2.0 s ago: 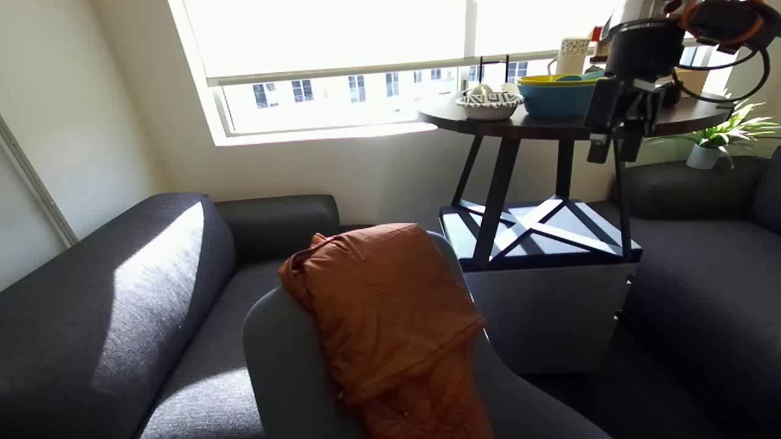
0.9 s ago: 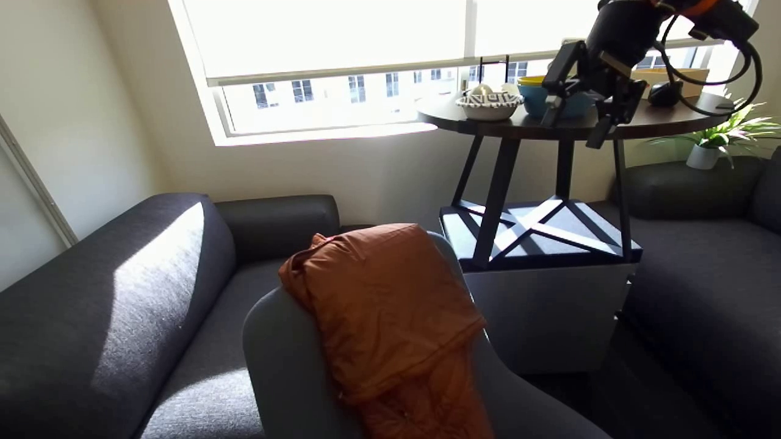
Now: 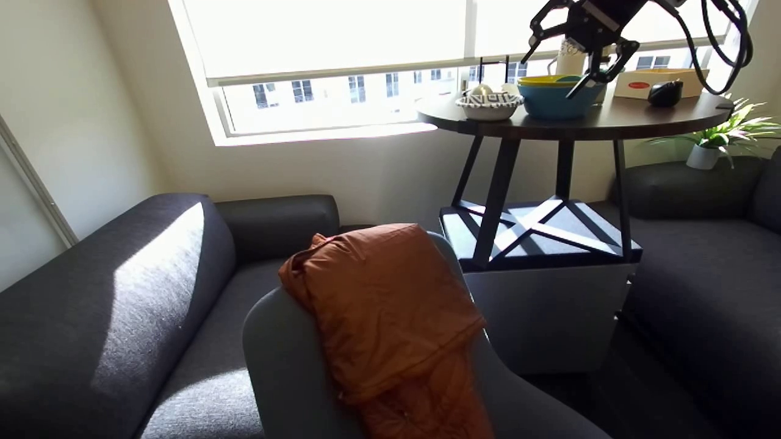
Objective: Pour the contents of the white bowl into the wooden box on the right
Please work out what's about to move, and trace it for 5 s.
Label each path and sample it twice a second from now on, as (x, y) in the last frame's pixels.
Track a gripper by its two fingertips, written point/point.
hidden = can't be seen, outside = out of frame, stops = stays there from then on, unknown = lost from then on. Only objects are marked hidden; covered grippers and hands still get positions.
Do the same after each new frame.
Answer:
white patterned bowl: (489, 105) (489, 105) (489, 105) (489, 105) (489, 105) (488, 105) (485, 105) (485, 105) (478, 102) (463, 98) (443, 79)
gripper: (567, 98)/(525, 67) (550, 93)/(512, 61) (534, 107)/(507, 79) (526, 107)/(510, 89) (521, 102)/(504, 83) (510, 105)/(500, 94) (514, 110)/(496, 91) (507, 114)/(494, 101) (499, 110)/(496, 108) (484, 107)/(483, 105) (470, 75)/(469, 73)

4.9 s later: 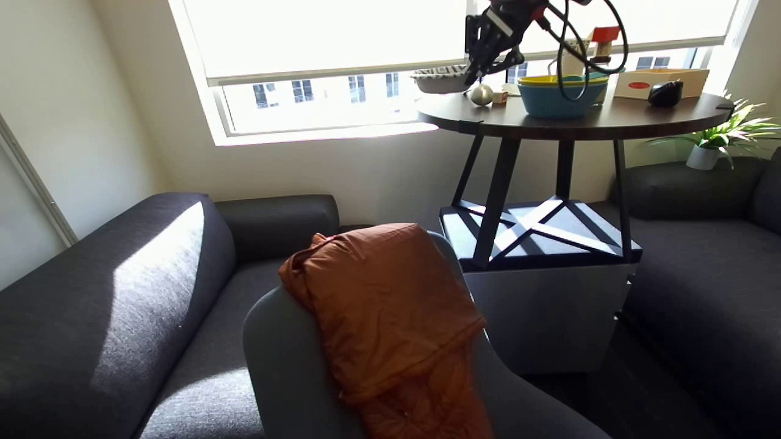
white patterned bowl: (443, 79) hidden hidden hidden hidden hidden (696, 0) (698, 3) (711, 21) (703, 30) (699, 22)
gripper: (468, 83)/(466, 82) outside outside outside outside outside outside (721, 4)/(720, 2) (738, 21)/(737, 20) (726, 28)/(724, 27) (722, 18)/(720, 17)

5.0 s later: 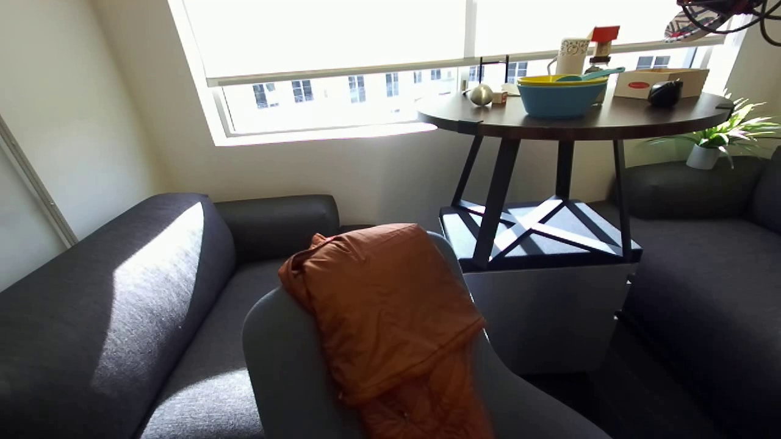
white patterned bowl: (699, 22) (698, 24) (696, 27) (694, 29) (689, 31) (685, 26) (682, 20) (680, 13) (680, 9) (683, 10) (693, 18)
gripper: (722, 18)/(720, 17) (726, 12)/(723, 11) (727, 18)/(724, 18) (729, 18)/(726, 18) (718, 22)/(716, 22) (715, 17)/(712, 17) (713, 10)/(710, 10) (709, 1)/(706, 1) outside outside (735, 3)/(732, 3)

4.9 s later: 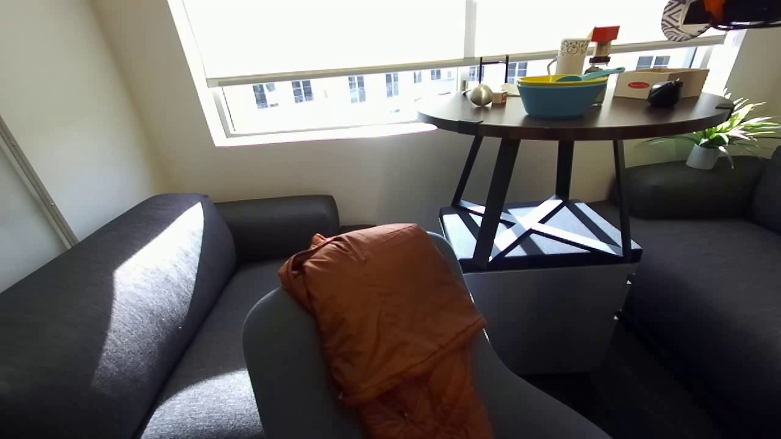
white patterned bowl: (691, 15) (697, 26) (668, 38) (683, 14) hidden hidden hidden hidden hidden (520, 18) (500, 40)
gripper: outside (735, 22)/(732, 21) (694, 41)/(691, 40) (708, 9)/(707, 7) outside outside outside outside outside (556, 10)/(553, 9) (531, 41)/(529, 40)

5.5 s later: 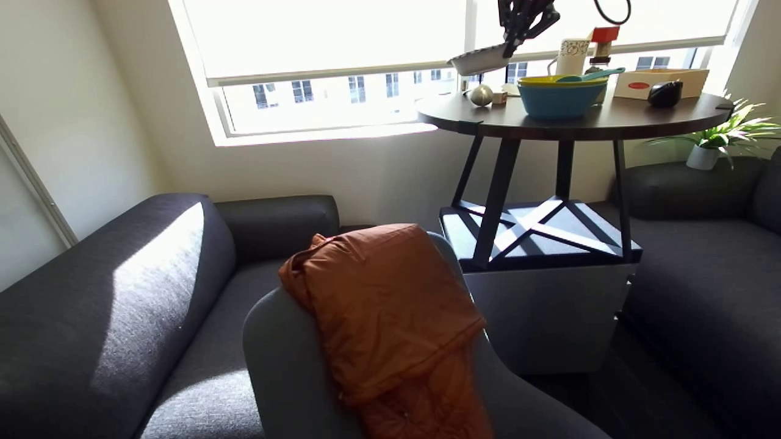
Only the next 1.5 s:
white patterned bowl: (481, 60) (471, 85) (470, 101) (469, 104)
gripper: (508, 56)/(506, 55) (489, 88)/(488, 86) (492, 100)/(483, 92) (524, 34)/(495, 12)

